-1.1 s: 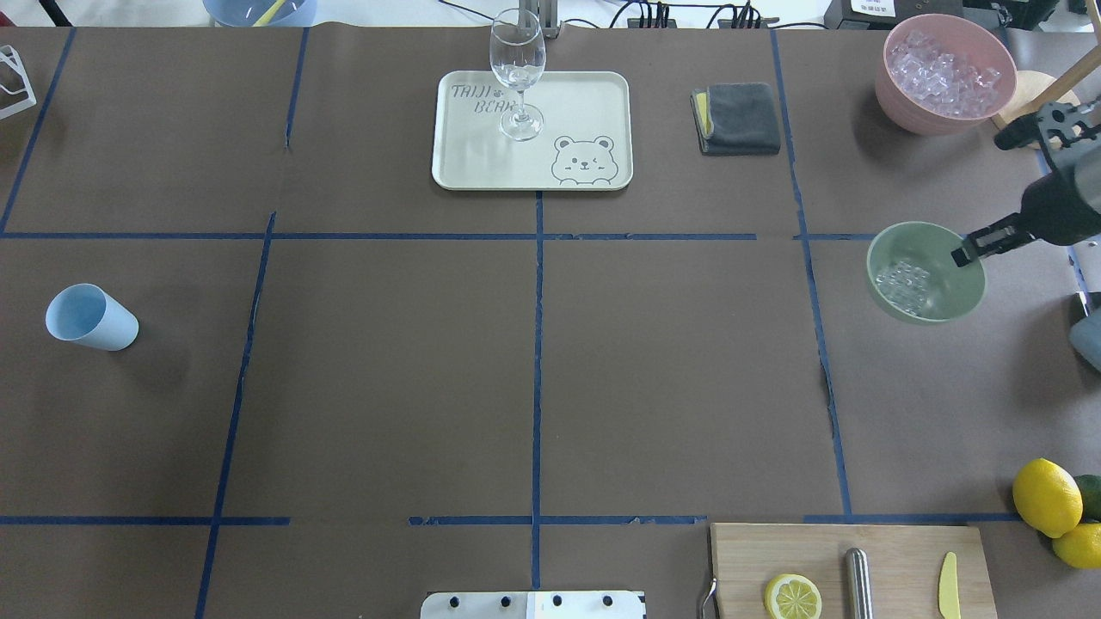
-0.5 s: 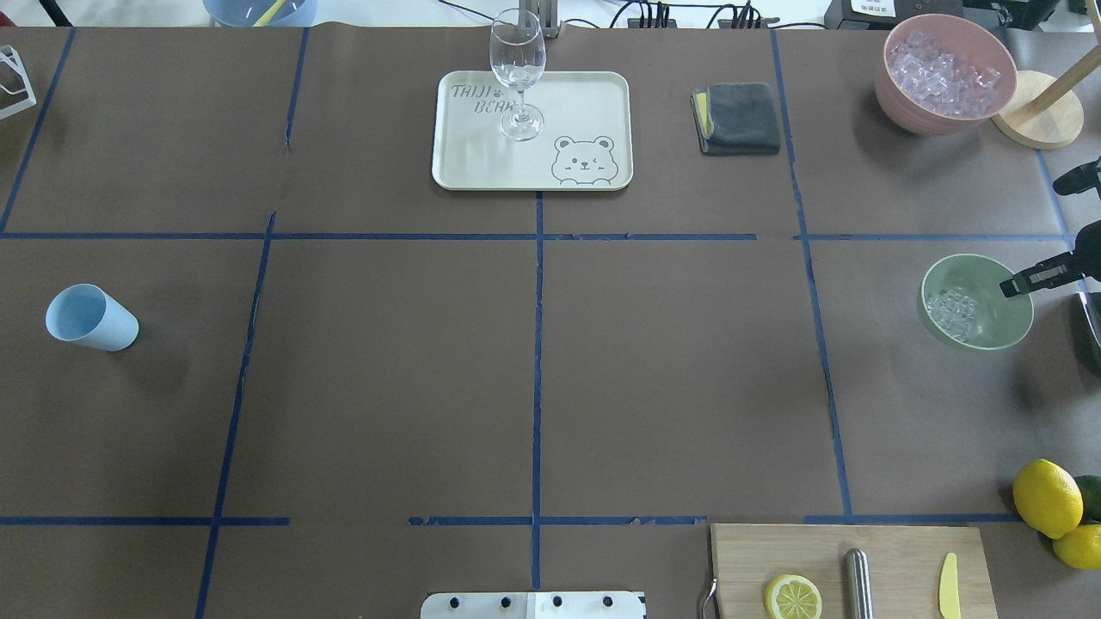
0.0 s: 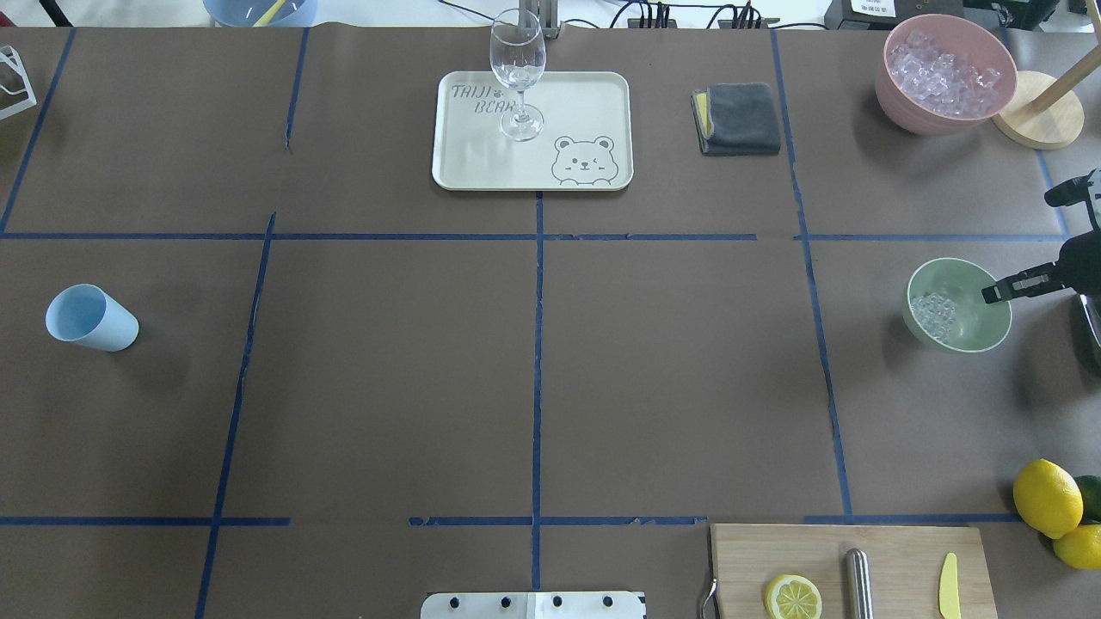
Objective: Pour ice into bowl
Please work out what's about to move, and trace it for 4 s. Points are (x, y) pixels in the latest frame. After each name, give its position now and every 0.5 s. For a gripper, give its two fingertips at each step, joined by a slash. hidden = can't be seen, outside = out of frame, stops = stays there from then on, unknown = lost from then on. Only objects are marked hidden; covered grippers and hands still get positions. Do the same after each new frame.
robot's right gripper: (987, 296)/(989, 295) (963, 302)/(973, 299) (977, 283)/(1019, 272) outside outside outside stops

